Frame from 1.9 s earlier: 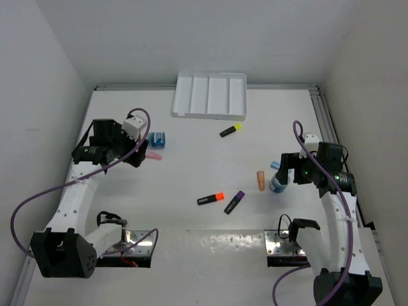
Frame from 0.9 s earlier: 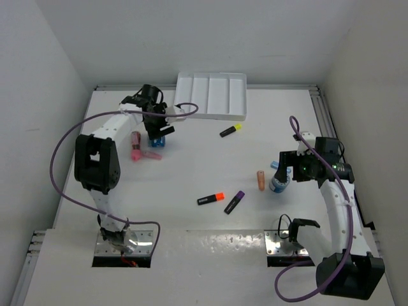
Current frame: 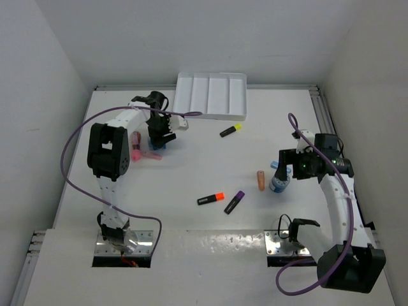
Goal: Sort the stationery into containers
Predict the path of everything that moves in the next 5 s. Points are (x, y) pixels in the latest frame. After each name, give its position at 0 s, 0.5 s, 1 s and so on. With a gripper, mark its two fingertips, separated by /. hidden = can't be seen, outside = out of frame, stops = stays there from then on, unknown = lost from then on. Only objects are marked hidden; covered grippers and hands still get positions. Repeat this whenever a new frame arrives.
blue round jar: (157, 142) (157, 142) (160, 117) (176, 104) (189, 116) (196, 126) (199, 129) (200, 131) (202, 137) (205, 140) (207, 143)
robot's left gripper: (160, 136)/(161, 147) (160, 136)/(162, 147) (159, 114)/(167, 122) (169, 101)/(173, 95) (186, 120)/(188, 108) (192, 130)/(195, 118) (195, 133)/(198, 120) (196, 134)/(199, 122) (198, 139)/(201, 127) (199, 141)/(203, 130) (187, 141)/(194, 125)
robot's right gripper: (276, 174)/(297, 172) (276, 171)/(297, 168) (270, 150)/(288, 150) (253, 126)/(270, 119) (215, 149)/(226, 125) (198, 147)/(207, 128) (196, 150)/(201, 132) (197, 147)/(200, 130) (199, 146)/(201, 132) (199, 148)/(201, 137) (202, 155)/(205, 141)

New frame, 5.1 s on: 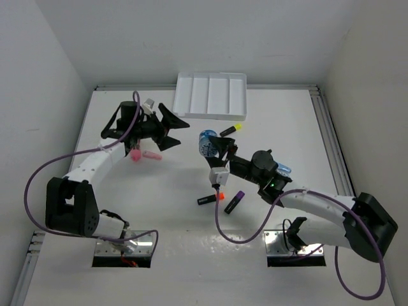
blue round jar: (208, 143) hidden (246, 87) (240, 90) (237, 94) (237, 94) (237, 91) stops
robot's left gripper: (181, 141)/(189, 125) (153, 122)/(173, 121) (147, 128)/(166, 133) (147, 134)/(165, 137) (151, 138)/(168, 140) (152, 140)/(169, 142) (150, 134)/(168, 143) (147, 134)/(165, 145) (155, 137)/(171, 150) stops
robot's right gripper: (204, 152)/(208, 137) (231, 112)/(244, 101) (242, 83)/(255, 80) (235, 85)/(247, 83) (232, 88)/(244, 86) (229, 89)/(246, 86) (240, 66)/(258, 60) (262, 128)/(282, 124) (272, 176)/(292, 169) (270, 182)/(289, 176) (274, 180)/(287, 177)

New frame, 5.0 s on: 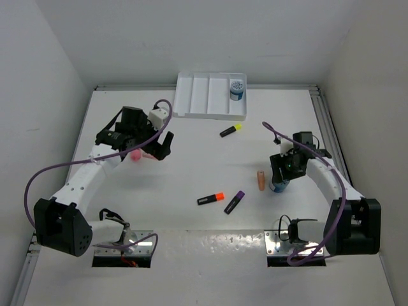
blue round jar: (279, 182) (269, 157) (248, 113) (237, 98) (238, 105) stops
clear tube with pink cap: (136, 146) (136, 146) (136, 146) (136, 146) (136, 146) (136, 146) (136, 146) (138, 143) (152, 147) (173, 151) (180, 160)
robot's left gripper: (154, 139)/(170, 152) (155, 140)/(172, 152) (156, 137)/(172, 149) (151, 138)/(167, 147) (148, 139)/(165, 147) (130, 140)/(150, 144) (126, 151)/(145, 152) (134, 149)/(143, 150) (147, 149)/(154, 149) (167, 156)/(170, 156) (176, 163)/(178, 164)
robot's right gripper: (274, 180)/(287, 177) (266, 156)/(279, 151) (245, 110)/(257, 105) (233, 98)/(245, 93) (235, 104)/(246, 99) (234, 105)/(248, 99) (238, 95)/(255, 88) (234, 135)/(247, 122) (226, 152)/(230, 129) (200, 171)/(193, 150) (183, 169)/(175, 153)

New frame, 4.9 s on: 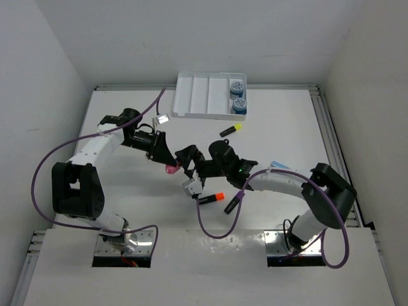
clear tube with pink cap: (180, 161) (181, 156) (194, 95) (219, 97) (211, 91) (197, 95) (191, 93) (190, 96) (187, 98) (182, 101) (183, 101)
robot's left gripper: (175, 163)/(177, 164) (175, 161)/(177, 162) (135, 119)/(148, 120) (136, 127)/(150, 126) (136, 135)/(150, 133) (135, 141)/(148, 138) (134, 146)/(147, 141) (134, 146)/(147, 141) (134, 147)/(147, 143) (132, 146)/(145, 144) (137, 145)/(142, 154)
robot's right gripper: (184, 171)/(175, 154) (180, 160)/(177, 151) (199, 80)/(207, 73) (217, 96)/(225, 96) (206, 88)/(214, 90) (190, 96)/(197, 98) (185, 91)/(193, 93) (184, 95)/(191, 97) (180, 96)/(190, 99) (178, 97)/(192, 100) (211, 87)/(225, 80)

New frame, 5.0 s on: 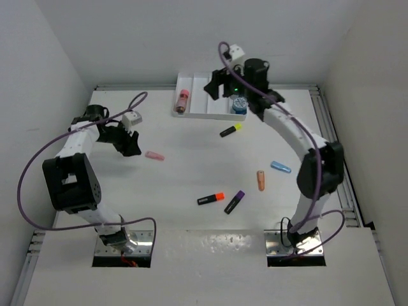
pink correction tape: (155, 156) (155, 156) (154, 158) (173, 126) (193, 95) (200, 97) (202, 101) (197, 104) stops
orange correction tape: (261, 180) (261, 180) (261, 180) (261, 180) (261, 180) (261, 180) (261, 180) (261, 180) (260, 180) (253, 180) (244, 187)
robot's left gripper: (136, 144)/(142, 153) (154, 150)/(153, 163) (157, 154)/(156, 164) (164, 153)/(164, 158) (189, 87)/(194, 89) (199, 90)/(204, 91) (203, 96)/(207, 97) (196, 100)/(208, 102) (185, 100)/(200, 104) (194, 137)/(197, 153) (213, 178)/(206, 192)
robot's right gripper: (206, 87)/(220, 80) (258, 148)/(275, 143) (261, 162)/(277, 158) (259, 170)/(275, 167) (261, 171)/(276, 170) (262, 176)/(278, 175) (264, 180)/(277, 180) (261, 183)/(273, 182) (258, 182)/(269, 179) (252, 182)/(255, 182) (243, 188)/(244, 189)

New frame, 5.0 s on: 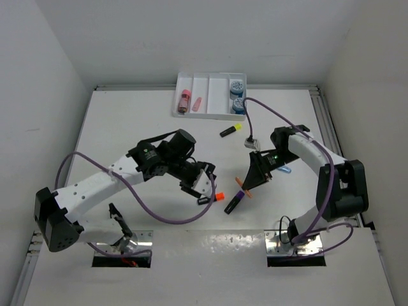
orange correction tape: (244, 187) (241, 193) (241, 197) (241, 198) (238, 189) (216, 123) (205, 93) (204, 99) (203, 103) stops
robot's left gripper: (214, 179)/(207, 193) (230, 184)/(223, 196) (237, 186)/(229, 197) (238, 193)/(232, 201) (234, 190)/(232, 193) (212, 132)/(214, 134) (202, 87)/(205, 88) (198, 99)/(204, 100) (196, 92)/(208, 97) (203, 111)/(209, 126) (200, 132)/(204, 145)
robot's right gripper: (243, 188)/(244, 189) (239, 194)/(240, 195) (239, 201)/(240, 201) (239, 200)/(239, 200) (238, 195)/(240, 195) (268, 134)/(275, 138) (270, 146)/(280, 147) (275, 154)/(285, 155) (282, 171)/(291, 167) (278, 175)/(287, 169) (281, 172)/(287, 166)

